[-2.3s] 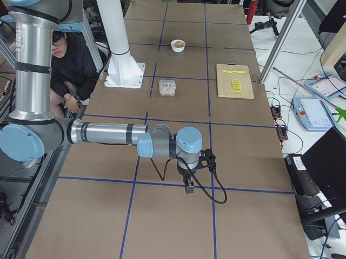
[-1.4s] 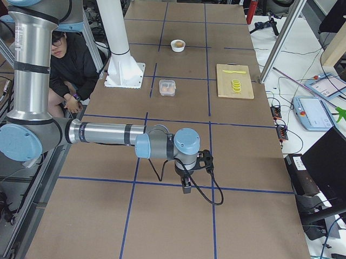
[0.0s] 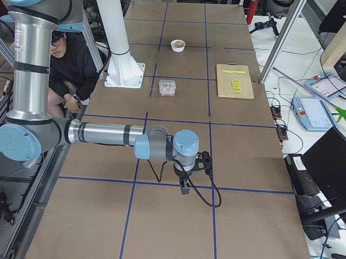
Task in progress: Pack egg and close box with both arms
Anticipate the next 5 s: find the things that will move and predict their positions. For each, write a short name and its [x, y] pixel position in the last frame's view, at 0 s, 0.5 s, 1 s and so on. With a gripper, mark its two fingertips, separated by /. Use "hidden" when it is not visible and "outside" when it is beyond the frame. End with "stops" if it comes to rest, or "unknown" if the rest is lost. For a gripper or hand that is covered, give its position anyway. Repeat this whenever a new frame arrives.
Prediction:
robot's left gripper: outside/[201, 4] [203, 13]/[196, 17] [194, 24]/[189, 26] [187, 34]/[182, 36] [181, 40]/[177, 43] [180, 42]/[177, 45] [180, 43]/[177, 46] [180, 46]/[177, 49] [179, 46]/[176, 49] [177, 48]/[174, 51] [177, 48]/[175, 50]

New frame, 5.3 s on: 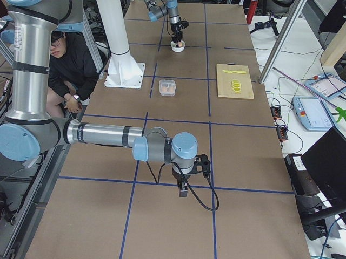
brown egg: [180, 44] [183, 47] [187, 50] [188, 55] [177, 67] [168, 79] [168, 80] [169, 83] stops
robot's left gripper: [180, 46]/[177, 48] [191, 38]/[187, 41] [198, 43]/[193, 45] [190, 60]/[184, 62] [177, 77]/[171, 78] [171, 81]/[165, 83] [171, 82]/[165, 83] [173, 80]/[162, 82] [177, 78]/[165, 80] [190, 69]/[179, 71] [207, 42]/[198, 46]

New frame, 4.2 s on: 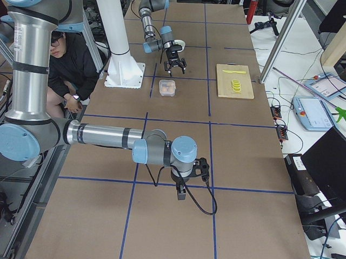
robot's left gripper: [183, 75]/[171, 77] [197, 59]/[187, 62] [214, 25]/[207, 31] [213, 8]/[209, 15] outside outside outside outside stops
robot's right gripper: [178, 176]/[180, 195] [178, 176]/[180, 195] [181, 174]/[183, 193] [193, 166]/[196, 185] [199, 157]/[204, 174] [195, 135]/[201, 149] [184, 111]/[185, 120] [176, 93]/[176, 95] [174, 79]/[174, 82] [175, 81]/[175, 85] [181, 102]/[182, 107]

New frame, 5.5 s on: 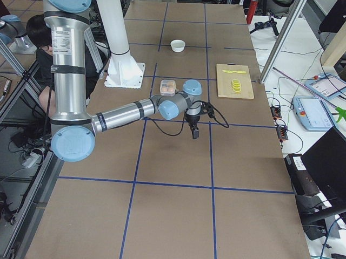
robot's left gripper: outside outside outside outside/[188, 1] stops
robot's right gripper: [190, 126]/[194, 138] [187, 162]/[189, 178] [186, 168]/[184, 186] [186, 169]/[183, 188] [187, 171]/[184, 189] [188, 170]/[186, 188] stops

